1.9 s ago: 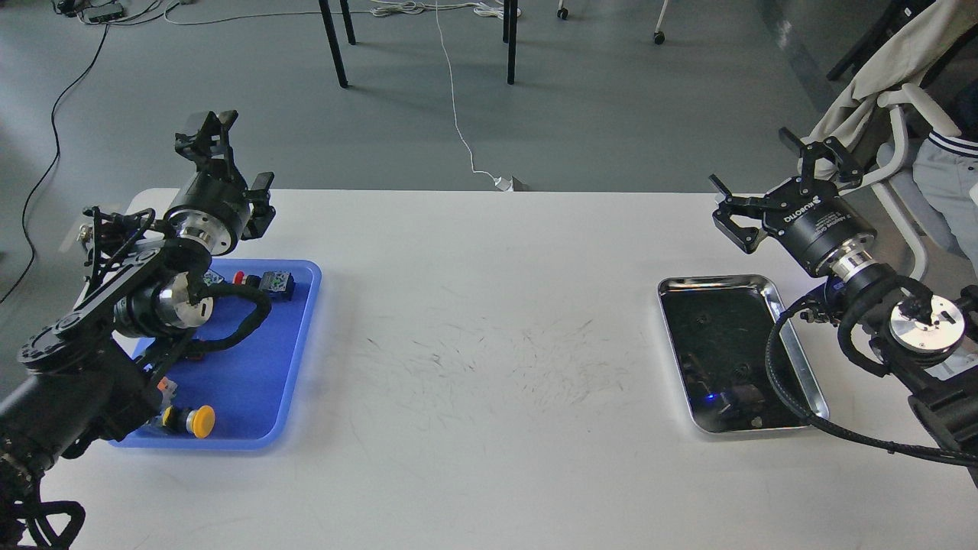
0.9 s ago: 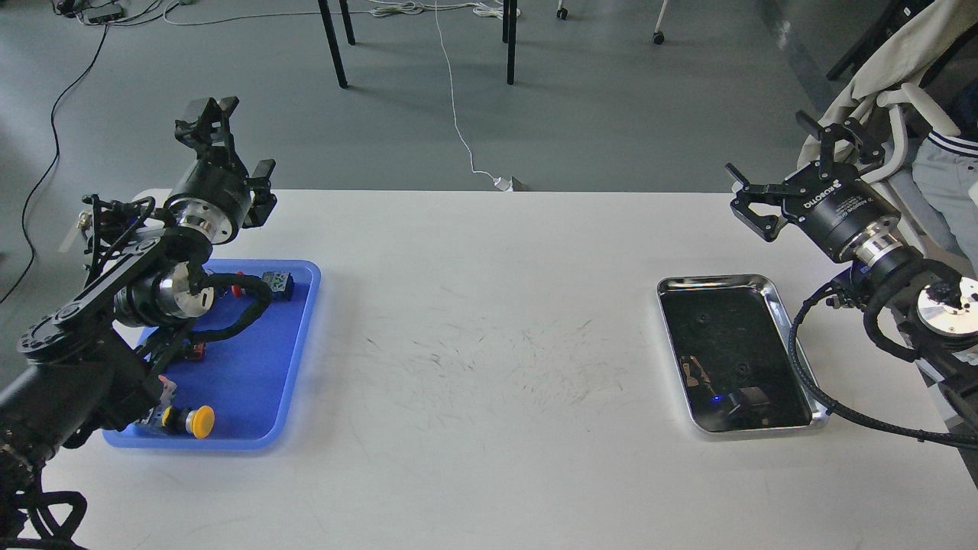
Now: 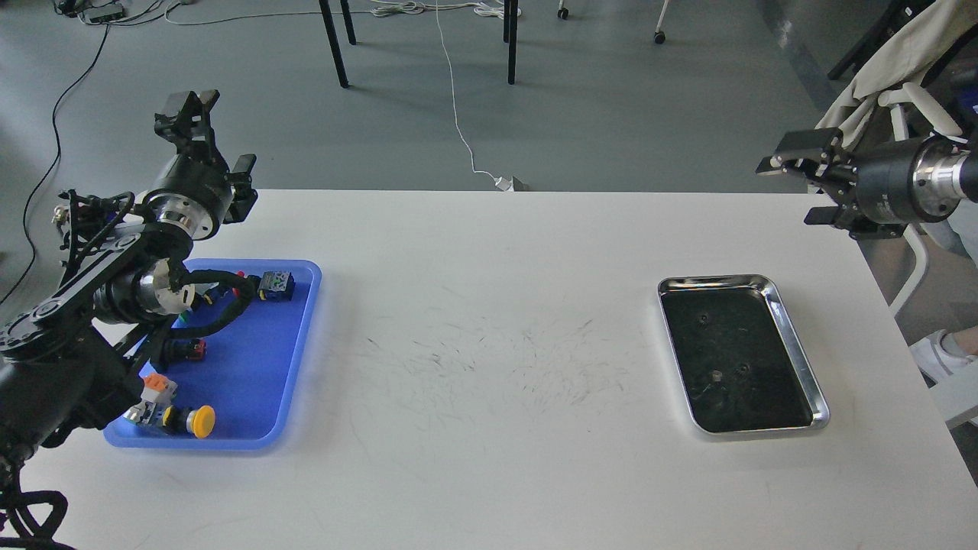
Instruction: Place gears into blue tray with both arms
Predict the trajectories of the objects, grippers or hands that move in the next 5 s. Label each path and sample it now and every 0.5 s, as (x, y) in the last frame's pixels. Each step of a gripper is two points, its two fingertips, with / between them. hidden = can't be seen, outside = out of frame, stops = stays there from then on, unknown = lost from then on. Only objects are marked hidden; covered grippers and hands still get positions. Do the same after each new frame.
small black gear: (703, 318) (703, 318) (703, 318) (701, 315) (697, 311) (695, 310) (695, 310) (695, 310) (695, 310) (692, 305) (661, 275)
robot's left gripper: (207, 97)/(245, 154) (202, 99)/(241, 155) (192, 101)/(232, 157) (185, 107)/(225, 162) (184, 106)/(224, 161) (176, 109)/(216, 164) (174, 112)/(214, 167) (176, 113)/(215, 168) (169, 110)/(210, 164) stops
robot's right gripper: (763, 175)/(808, 218) (714, 296)/(774, 303) (685, 313)/(736, 315) (703, 320)/(719, 321) (708, 313)/(709, 313) (698, 238)/(706, 238) (720, 256)/(783, 262) (697, 304)/(754, 307) (679, 309)/(720, 310) (698, 312)/(716, 312) (697, 297)/(698, 297)

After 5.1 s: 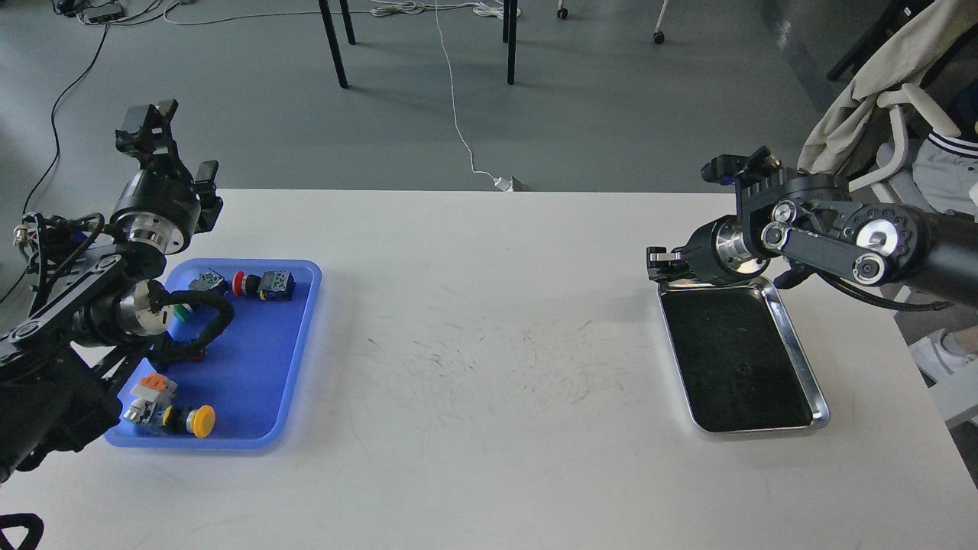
small black gear: (653, 266) (473, 267) (452, 309) (454, 350) (458, 356) (458, 356) (458, 356) (458, 356) (458, 356) (425, 351) (338, 337)
robot's left gripper: (165, 106)/(207, 161) (162, 106)/(204, 160) (156, 104)/(199, 159) (156, 104)/(199, 159) (156, 106)/(199, 161) (147, 100)/(187, 157) (345, 163)/(331, 206) (505, 346)/(463, 309) (474, 365)/(442, 335) (462, 363)/(456, 358) (445, 337)/(443, 335)
robot's right gripper: (664, 275)/(665, 275) (479, 273)/(480, 273) (451, 316)/(452, 317) (449, 361)/(465, 369) (444, 312)/(490, 341) (468, 160)/(485, 220) (822, 94)/(762, 151) (908, 220)/(839, 256) (897, 223)/(830, 259) stops

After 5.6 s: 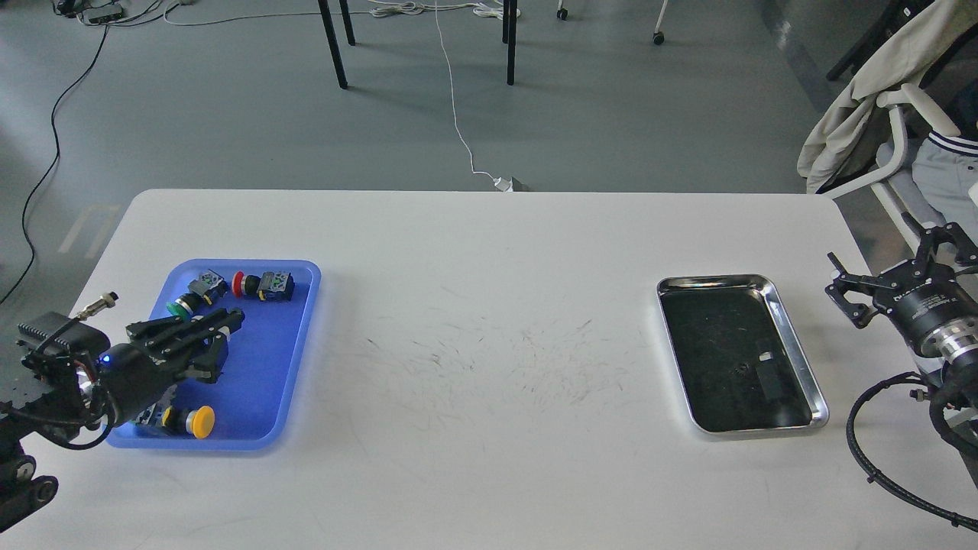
small black gear: (235, 321) (230, 335) (235, 342) stops
small black gear: (744, 368) (744, 368) (744, 368) (744, 368) (744, 368) hidden hidden (742, 367) (725, 344) (619, 261) (511, 317)
robot's left gripper: (243, 315)/(241, 314) (238, 338)/(220, 333) (248, 303)/(199, 291) (214, 101)/(194, 144) (217, 75)/(244, 135) (223, 85)/(250, 144) (223, 86)/(248, 145) (216, 84)/(241, 143) (203, 83)/(229, 142) (199, 79)/(226, 139) (190, 68)/(218, 129)
robot's right gripper: (903, 216)/(835, 252) (908, 211)/(838, 248) (906, 203)/(836, 241) (853, 124)/(792, 183) (641, 227)/(675, 269) (729, 357)/(788, 361) (712, 372)/(767, 371) (731, 366)/(755, 366) (745, 348)/(746, 348) (616, 251)/(617, 252) (428, 331)/(429, 331)

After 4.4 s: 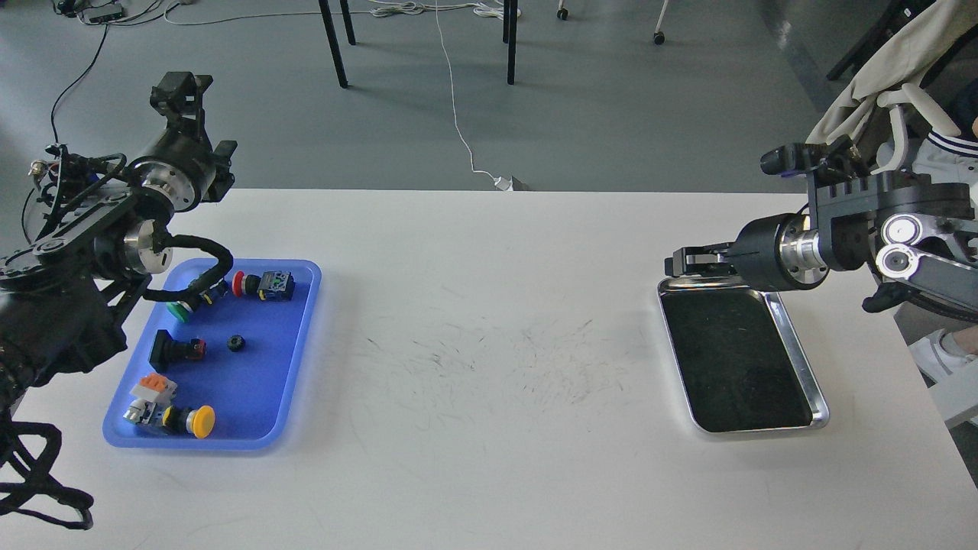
small black gear: (672, 267) (527, 305) (439, 370) (422, 377) (419, 383) (419, 386) (419, 387) (419, 387) (419, 387) (415, 380) (408, 367)
robot's left gripper: (200, 82)/(226, 141) (191, 75)/(218, 135) (187, 45)/(217, 108) (180, 42)/(210, 105) (178, 41)/(209, 104) (190, 50)/(219, 113) (304, 98)/(305, 156) (433, 321)/(390, 308) (437, 379)/(398, 345) (437, 388)/(411, 368) (428, 391)/(425, 389)
robot's right gripper: (662, 260)/(663, 260) (456, 309)/(457, 309) (434, 374)/(436, 375) (422, 375)/(424, 376) (401, 369)/(438, 384) (388, 235)/(416, 284) (817, 63)/(751, 123) (889, 197)/(820, 241) (878, 185)/(809, 229) (879, 182)/(809, 227) (886, 174)/(815, 219)

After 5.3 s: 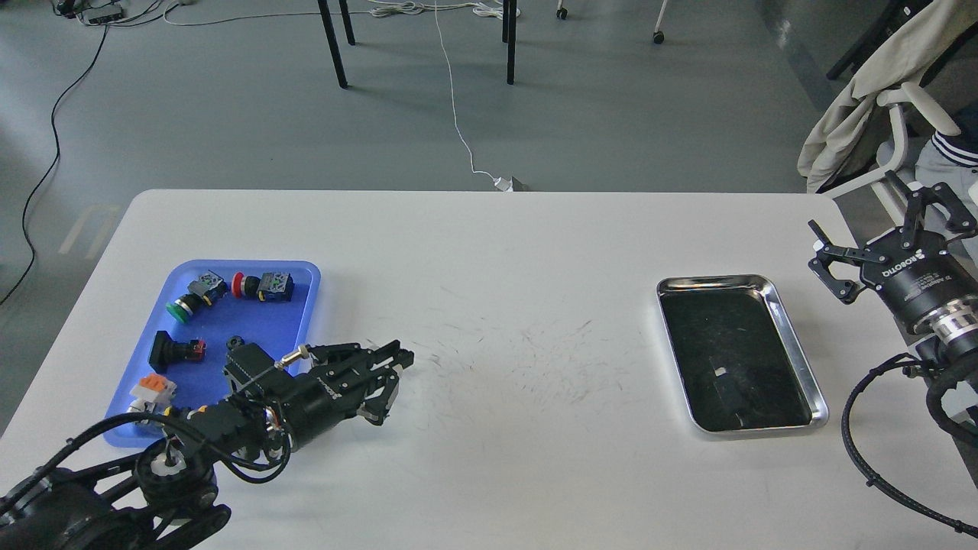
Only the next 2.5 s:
small black gear: (403, 359) (265, 323) (239, 358) (236, 371) stops
robot's left gripper: (388, 331)/(385, 329) (256, 327)/(253, 326) (245, 354)/(237, 352) (254, 366)/(210, 355) (205, 152)/(162, 167) (219, 70)/(242, 129)
robot's right gripper: (888, 172)/(817, 216) (884, 160)/(812, 205) (880, 162)/(809, 207) (879, 166)/(808, 211) (858, 130)/(788, 181) (827, 107)/(760, 160)

